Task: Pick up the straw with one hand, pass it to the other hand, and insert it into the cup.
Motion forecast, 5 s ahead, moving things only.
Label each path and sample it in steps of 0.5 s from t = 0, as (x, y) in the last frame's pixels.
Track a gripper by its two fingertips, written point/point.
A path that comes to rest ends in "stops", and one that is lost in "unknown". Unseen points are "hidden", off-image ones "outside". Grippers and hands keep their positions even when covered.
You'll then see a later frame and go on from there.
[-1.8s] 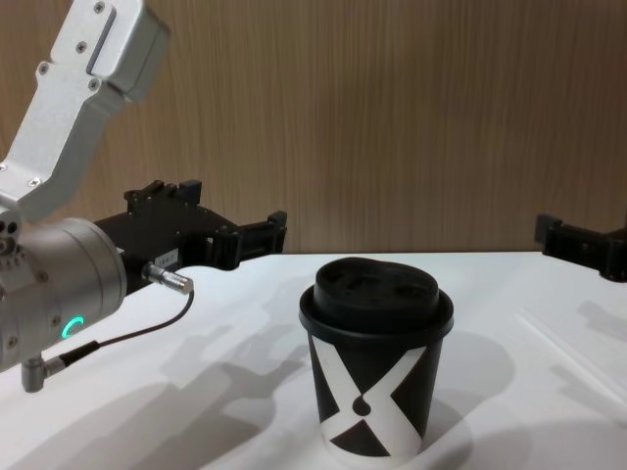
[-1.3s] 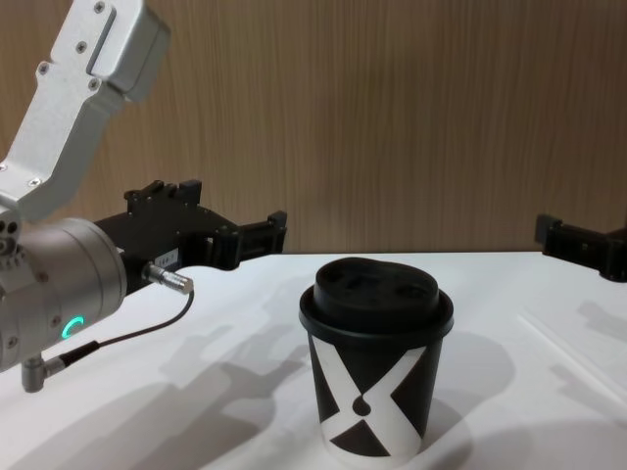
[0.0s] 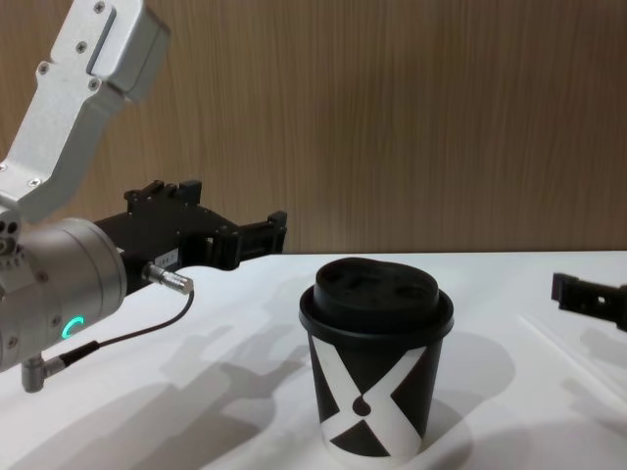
white straw: (594, 370) (594, 370) (594, 370) (594, 370) (594, 370) (594, 370) (593, 371) (592, 373) (586, 338) (572, 248) (558, 159)
right gripper: (558, 290)/(625, 262) (576, 348)/(625, 319) (585, 367)/(625, 338) (595, 386)/(625, 356) (603, 403)/(625, 373) (610, 410)/(625, 384) (622, 413)/(625, 394) outside outside outside (609, 202)/(619, 197)

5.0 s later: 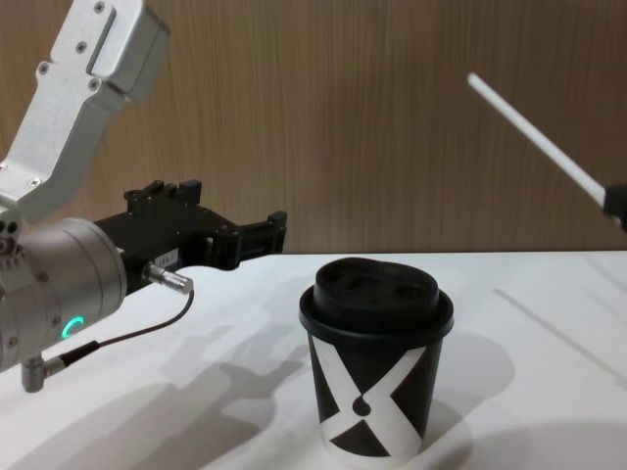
white straw: (558, 159) (518, 44) hidden hidden hidden hidden hidden hidden hidden hidden hidden
left gripper: (194, 194)/(280, 231) (194, 194)/(280, 231) (194, 194)/(280, 231) (194, 192)/(280, 229) (198, 160)/(285, 188) (194, 101)/(284, 118) (184, 51)/(276, 58) outside outside outside outside
right gripper: (609, 202)/(619, 197) (561, 86)/(572, 80) outside outside outside outside outside outside outside outside outside

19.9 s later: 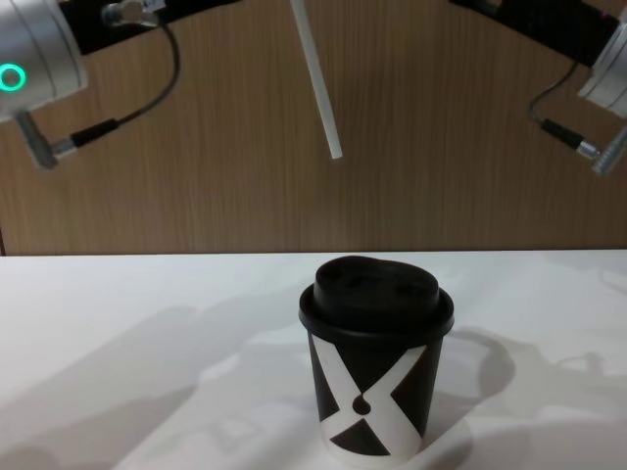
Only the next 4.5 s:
white straw: (301, 17) (289, 23) (281, 26) (301, 34) (322, 41) (342, 48) (334, 54) (356, 80) (376, 109) (383, 120)
left gripper: outside outside outside outside outside (319, 0)/(328, 0) (313, 0)/(322, 0) (334, 7)/(344, 5) (355, 31)/(365, 26) (365, 44)/(376, 41)

